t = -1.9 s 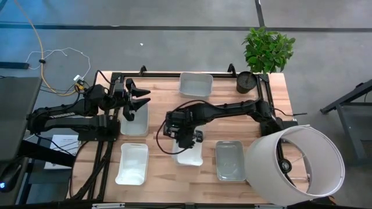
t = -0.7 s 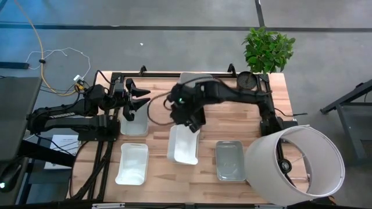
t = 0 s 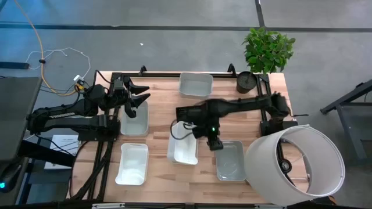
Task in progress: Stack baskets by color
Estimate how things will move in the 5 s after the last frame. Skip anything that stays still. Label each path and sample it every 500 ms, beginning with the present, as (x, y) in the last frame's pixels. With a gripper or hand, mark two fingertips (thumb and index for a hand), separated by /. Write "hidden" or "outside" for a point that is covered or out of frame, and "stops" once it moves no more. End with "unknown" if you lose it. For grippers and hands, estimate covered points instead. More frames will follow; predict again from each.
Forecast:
robot's right gripper: (212, 150)/(211, 145) (196, 142)/(200, 141) (195, 142)/(199, 142) (193, 141)/(197, 141) (193, 140)/(197, 141) (193, 139)/(197, 140) (194, 138)/(199, 139) (193, 140)/(197, 140) (191, 141)/(196, 142) stops

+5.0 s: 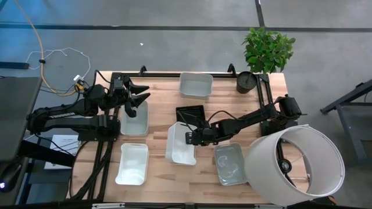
robot's right gripper: (191, 142)/(194, 142) (191, 142)/(195, 142) (191, 142)/(194, 142) (191, 141)/(194, 141) (192, 140)/(192, 140) (194, 136)/(194, 136) (196, 137)/(196, 137) (193, 137)/(193, 137) (197, 137)/(197, 137) (197, 138)/(197, 138) (195, 138)/(200, 138)

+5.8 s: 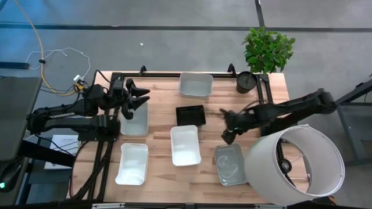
white plastic basket: (133, 164) (133, 164) (133, 164) (133, 164) (133, 164) (133, 164) (133, 164) (133, 164) (132, 165) (131, 171) (136, 156)
robot's left gripper: (150, 91)/(150, 97) (149, 90)/(149, 96) (149, 88)/(150, 94) (150, 94)/(150, 100) (151, 98)/(150, 105) (141, 132)/(140, 138) (142, 140)/(141, 146) (141, 143)/(140, 149) (140, 146)/(139, 150) (138, 152)/(138, 152) (142, 132)/(142, 132)
robot's right gripper: (223, 136)/(229, 130) (220, 111)/(223, 103) (220, 113)/(222, 104) (219, 117)/(218, 107) stops

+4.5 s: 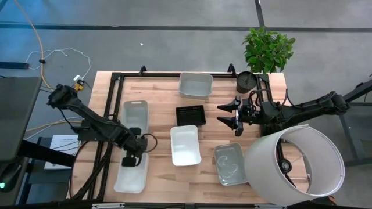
white plastic basket: (186, 146) (186, 146) (186, 146) (186, 146) (186, 146) (182, 148) (176, 150) stops
white plastic basket: (131, 171) (136, 156) (166, 140) (180, 134) (182, 140) (181, 147) (176, 151) stops
robot's left gripper: (138, 152)/(138, 152) (142, 132)/(142, 132) (170, 116)/(170, 116) (183, 112)/(183, 112) (186, 122)/(186, 122) (183, 126)/(183, 126) (180, 133)/(180, 133) (181, 133)/(181, 135) (179, 116)/(179, 124) (166, 99)/(166, 106) (151, 99)/(151, 105)
robot's right gripper: (217, 117)/(217, 107) (217, 116)/(217, 106) (222, 110)/(222, 101) (226, 107)/(226, 97) stops

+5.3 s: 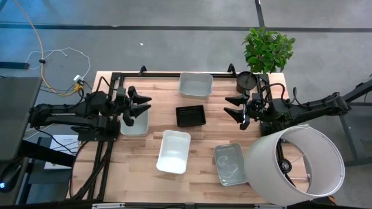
gray plastic basket: (135, 118) (135, 118) (135, 118) (135, 118) (135, 118) (144, 113) (169, 74) (202, 75) (201, 80) (195, 79) (194, 82)
human hand: outside outside outside outside outside outside outside (158, 201)/(166, 206) (165, 195)/(171, 200) (159, 192)/(167, 198) (160, 197)/(166, 202)
robot's left gripper: (151, 99)/(151, 106) (141, 120)/(141, 126) (136, 132)/(137, 139) (144, 132)/(145, 139) (142, 134)/(142, 136) (146, 131)/(146, 131) (165, 96)/(165, 96) (189, 91)/(189, 91) (186, 90)/(186, 90) (178, 91)/(178, 91) (177, 92)/(177, 92)

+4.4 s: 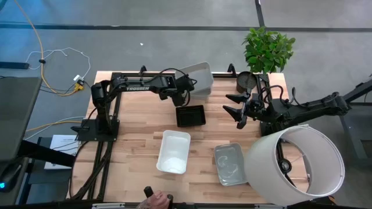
gray plastic basket: (195, 79) (194, 81) (193, 86) (193, 90) stops
human hand: (159, 192)/(167, 197) (160, 196)/(166, 201) (160, 199)/(166, 203) (154, 198)/(161, 202) (149, 197)/(156, 200) outside outside outside outside outside outside
robot's left gripper: (180, 90)/(180, 90) (176, 93)/(176, 93) (178, 94)/(178, 94) (179, 99)/(178, 99) (182, 96)/(177, 99) (182, 89)/(177, 96) (173, 93)/(173, 103) (160, 101)/(160, 110) (157, 99)/(157, 108) stops
robot's right gripper: (223, 106)/(225, 96) (223, 106)/(225, 96) (223, 106)/(225, 96) (223, 106)/(225, 96) (222, 107)/(225, 98) (222, 108)/(225, 98) (223, 109)/(224, 99) (222, 110)/(224, 100) (222, 111)/(223, 101) (218, 130)/(218, 120) (227, 147)/(226, 137)

